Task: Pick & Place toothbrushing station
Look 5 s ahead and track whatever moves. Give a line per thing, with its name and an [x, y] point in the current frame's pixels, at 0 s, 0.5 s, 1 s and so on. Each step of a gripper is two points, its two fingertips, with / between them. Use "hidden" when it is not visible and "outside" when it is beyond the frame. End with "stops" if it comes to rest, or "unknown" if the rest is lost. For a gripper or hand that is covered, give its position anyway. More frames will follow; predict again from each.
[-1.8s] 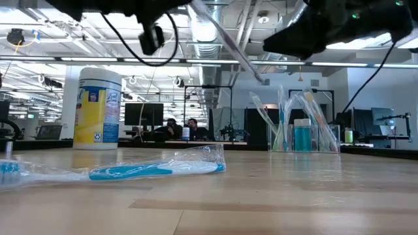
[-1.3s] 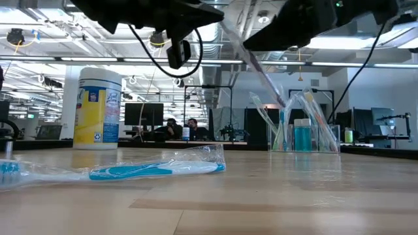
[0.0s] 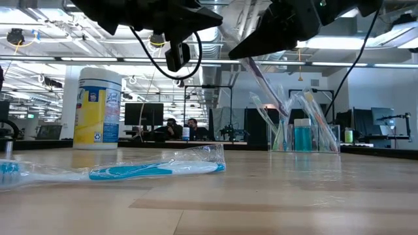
wrapped purple toothbrush: [254, 69] [255, 70] [255, 72] [253, 75] [252, 78] [266, 77] [277, 81] [277, 92] [278, 95] stops
robot's left gripper: [221, 22]/[221, 22] [221, 22]/[221, 21] [216, 1]/outside [207, 9]/[206, 1] [206, 5]/outside [202, 10]/[201, 3] [201, 22]/[201, 16] stops
robot's right gripper: [230, 56]/[230, 56] [230, 57]/[230, 57] [232, 59]/[232, 60] [225, 60]/[226, 60] [229, 63]/[229, 63] [252, 62]/[252, 63] [269, 72]/[269, 72] [271, 83]/[271, 83] stops

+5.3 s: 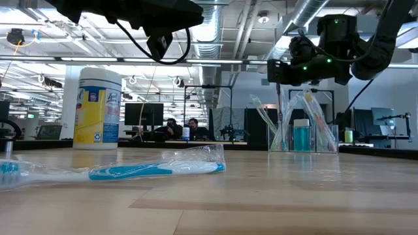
wrapped purple toothbrush: [279, 93] [280, 95] [274, 108] [273, 112] [272, 115] stops
robot's left gripper: [202, 19]/[202, 13] [202, 19]/[202, 13] [202, 19]/[202, 13] [202, 19]/[202, 13] [202, 19]/[202, 13] [202, 19]/[202, 13] [202, 19]/[201, 13] [200, 14]/[198, 7] [173, 4]/outside [74, 55]/[66, 44] outside
robot's right gripper: [271, 79]/[272, 79] [272, 82]/[273, 82] [268, 93]/[268, 93] [266, 103]/[266, 104] [265, 106]/[267, 106] [264, 104]/[269, 105] [266, 89]/[273, 90] [266, 71]/[272, 72] [260, 61]/[264, 63] [261, 53]/[264, 55] [261, 53]/[264, 55]

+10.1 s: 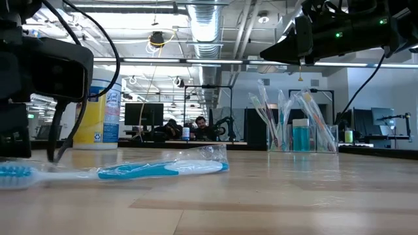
wrapped blue and white toothbrush: [116, 172] [132, 84] [181, 60] [202, 56] [209, 57] [207, 57] [204, 58] [204, 59] [207, 58] [229, 56] [244, 61]
robot's left gripper: outside [75, 23]/[75, 23] outside [197, 6]/[197, 6] [206, 7]/[206, 7] [205, 5]/[205, 5] [205, 3]/[205, 3] [205, 3]/[205, 2] [203, 2]/outside outside outside
robot's right gripper: [261, 55]/[264, 57] [261, 55]/[264, 58] [261, 55]/[263, 57] [257, 44]/[258, 47] [242, 36]/[241, 38] [210, 41]/[212, 43] [198, 40]/[200, 41] [199, 41]/[199, 41] [200, 42]/[200, 42] [223, 41]/[223, 41] [237, 49]/[237, 49]

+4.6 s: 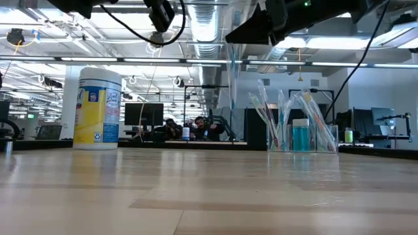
wrapped purple toothbrush: [269, 115] [269, 115] [269, 115] [269, 115] [269, 115] [269, 115] [269, 115] [271, 115] [277, 116] stops
wrapped blue and white toothbrush: [233, 55] [247, 63] [261, 70] [275, 76] [282, 81] [286, 89] [289, 94] [283, 108] [281, 115] stops
robot's right gripper: [227, 40]/[227, 40] [239, 48]/[239, 48] [254, 51]/[254, 51] [268, 61]/[268, 61] [278, 69]/[278, 69] [283, 76]/[283, 76] [286, 83]/[286, 83] [278, 96]/[278, 96] [273, 108]/[275, 108] [274, 105]/[277, 106] [273, 97]/[276, 98]

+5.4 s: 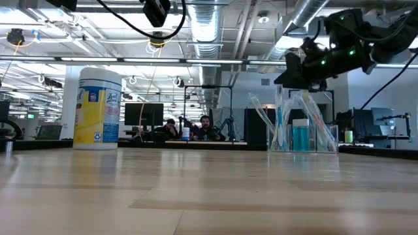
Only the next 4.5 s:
robot's left gripper: outside outside outside outside [138, 15]/[135, 7] [118, 25]/[114, 18] [110, 29]/[104, 22] stops
robot's right gripper: [274, 84]/[281, 87] [280, 56]/[286, 62] [291, 22]/[291, 32] outside/[315, 3] [331, 2]/[327, 7] [351, 9]/[347, 14] [362, 11]/[355, 17] [335, 29]/[331, 33] [328, 54]/[325, 56] [327, 55]/[326, 58]

